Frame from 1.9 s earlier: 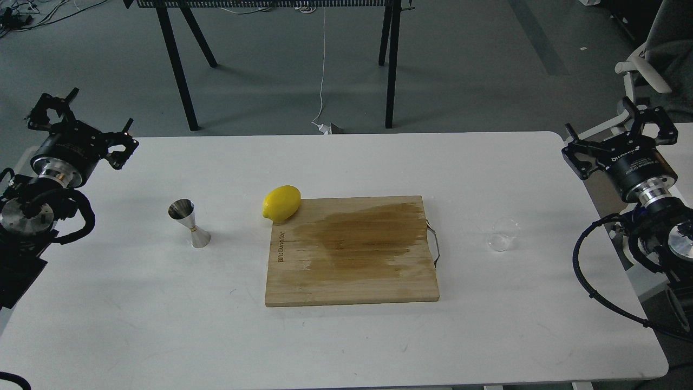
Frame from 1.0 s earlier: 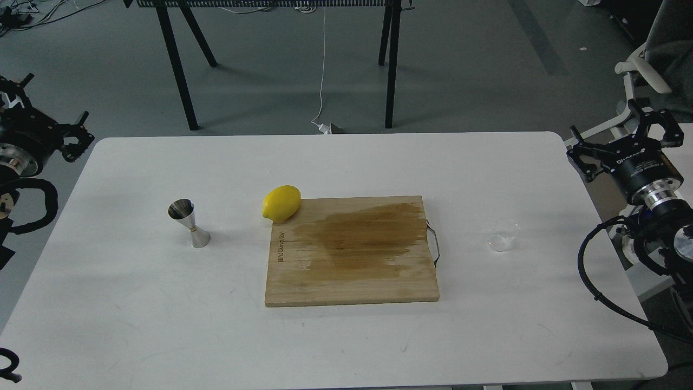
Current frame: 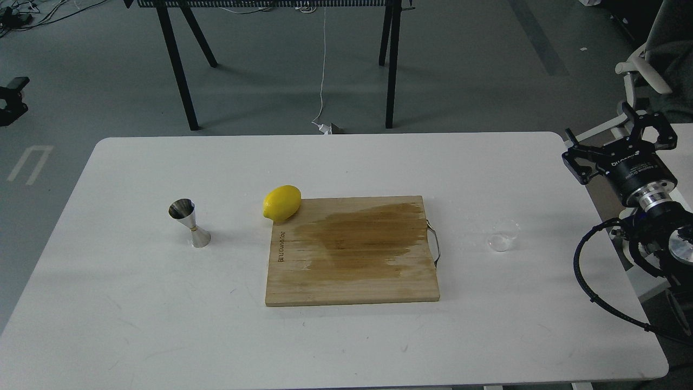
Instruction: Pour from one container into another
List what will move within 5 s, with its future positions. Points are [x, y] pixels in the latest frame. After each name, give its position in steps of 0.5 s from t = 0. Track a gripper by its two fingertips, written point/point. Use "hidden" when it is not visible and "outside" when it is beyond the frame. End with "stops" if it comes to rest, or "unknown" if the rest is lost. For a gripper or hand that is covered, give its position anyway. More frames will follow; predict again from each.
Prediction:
robot's left gripper: outside/[21, 78] [78, 22]/[83, 70] [197, 70]/[179, 90] [173, 93]/[150, 107] [150, 121]/[120, 127] [159, 176]/[124, 174] [167, 222]/[132, 219] [175, 243]/[141, 243] [190, 237]/[157, 238] [203, 232]/[170, 232] [217, 229]/[184, 229]
robot's right gripper: [625, 105]/[572, 129] [627, 113]/[574, 136] [630, 123]/[578, 145] [631, 127]/[579, 149] [631, 131]/[579, 153] [630, 137]/[579, 159] [630, 140]/[579, 161] [631, 142]/[580, 164] [630, 145]/[580, 166] stops

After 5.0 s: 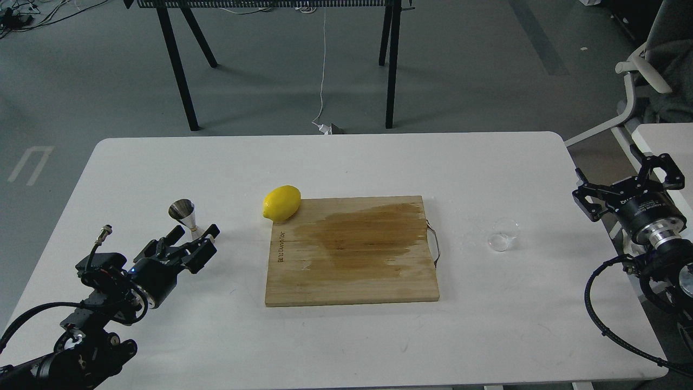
steel jigger: [189, 223] [189, 223] [189, 223] [189, 223] [189, 222] [187, 219] [175, 181] [211, 106] [299, 119] [343, 167] [359, 194]
robot's left gripper: [217, 229]/[184, 229] [219, 224]/[186, 224] [223, 218]/[194, 218] [215, 217]/[195, 216] [209, 216]/[197, 216] [206, 215]/[200, 215] [201, 197]/[197, 197] [217, 84]/[212, 83] [349, 121]/[345, 120] [359, 173]/[356, 171] [383, 202]/[379, 200]
robot's right gripper: [633, 148]/[582, 169] [635, 149]/[584, 170] [643, 152]/[591, 172] [643, 152]/[591, 172] [643, 152]/[591, 173] [642, 155]/[591, 175] [643, 155]/[591, 175] [642, 154]/[590, 174] [646, 167]/[596, 187] [643, 169]/[593, 189] [642, 171]/[592, 191]

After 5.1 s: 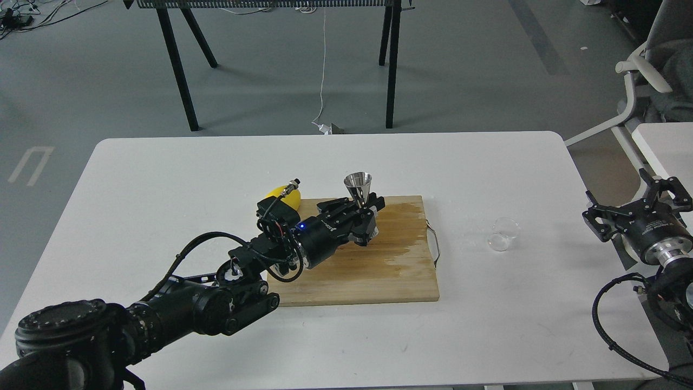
steel jigger: [362, 198] [355, 202] [355, 213] [351, 215] [349, 218] [346, 221] [344, 225] [346, 231] [346, 237] stops
robot's left gripper: [383, 203]/[379, 200] [376, 205]/[371, 203] [376, 218]/[370, 215] [371, 218]/[363, 214] [372, 219]/[363, 213] [366, 219]/[356, 213] [366, 221]/[354, 214] [367, 228]/[352, 219] [371, 235]/[343, 219] [370, 245]/[342, 229] [374, 249]/[346, 232]

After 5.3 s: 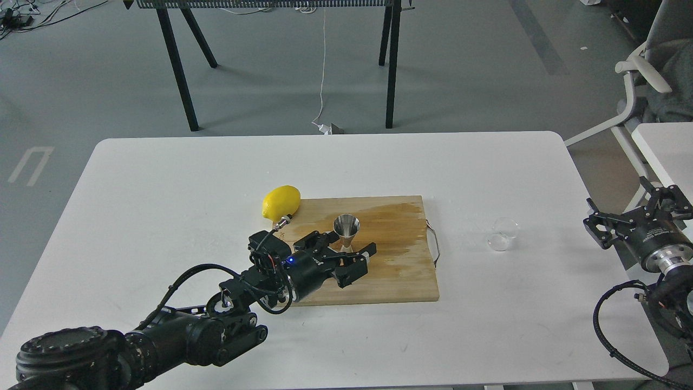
robot's left gripper: [375, 249]/[346, 233] [374, 249]/[346, 233] [369, 250]/[340, 234] [360, 247]/[331, 232] [354, 252]/[326, 237] [332, 250]/[306, 235] [297, 218]/[273, 215] [292, 202]/[285, 226] [268, 186]/[270, 219] [266, 189]/[269, 222] [249, 173]/[255, 207]
robot's right gripper: [643, 179]/[593, 198] [642, 180]/[593, 199] [643, 182]/[593, 201] [643, 182]/[593, 201] [643, 183]/[594, 202] [643, 186]/[594, 205] [644, 177]/[594, 197] [633, 241]/[587, 261] [599, 244]/[556, 265] [562, 228]/[521, 248] [552, 242]/[513, 259]

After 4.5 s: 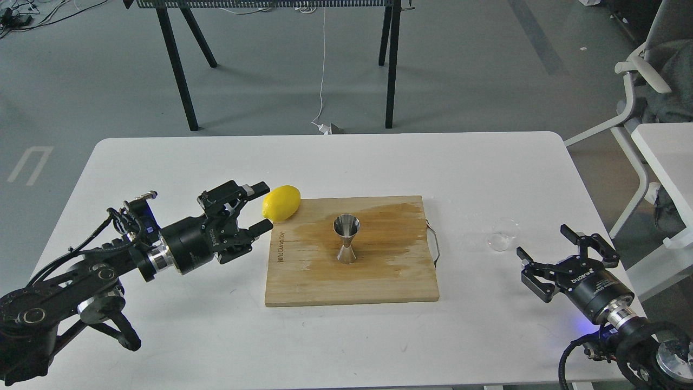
robot's left gripper: [266, 189]/[269, 222] [248, 173]/[255, 207] [247, 174]/[253, 209] [246, 178]/[253, 212] stops
robot's right gripper: [559, 229]/[519, 248] [552, 242]/[513, 259] [547, 235]/[507, 251] [541, 228]/[502, 243] [535, 225]/[497, 238] [530, 224]/[492, 237] [527, 229]/[493, 241] [522, 227]/[490, 238] [514, 226]/[488, 236] [509, 227]/[487, 236] [506, 226]/[487, 234]

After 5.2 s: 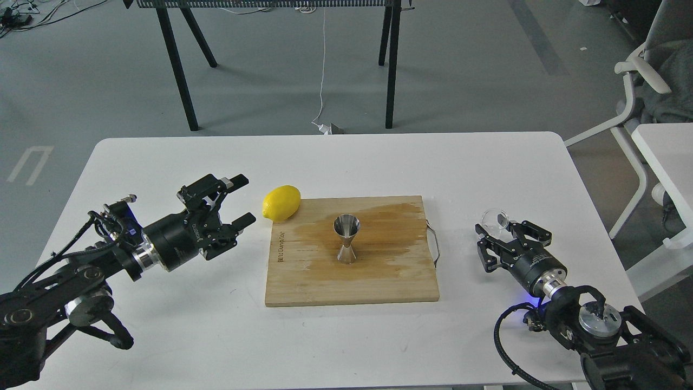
small clear glass cup: [494, 225] [479, 186] [434, 166] [383, 178] [369, 188] [359, 196] [353, 200] [348, 205] [347, 207] stops
robot's left gripper: [246, 182]/[252, 216] [246, 182]/[252, 217] [243, 181]/[250, 217] [242, 181]/[249, 217] [240, 183]/[247, 218] [230, 177]/[238, 213] stops
robot's right gripper: [499, 217]/[481, 225] [482, 171]/[464, 187] [425, 145]/[415, 168] [376, 160]/[375, 183] [362, 168]/[366, 190] [350, 176]/[356, 197] [343, 183]/[352, 202] [337, 185]/[348, 204] [335, 187]/[348, 203] [333, 191]/[347, 206] [331, 191]/[347, 204]

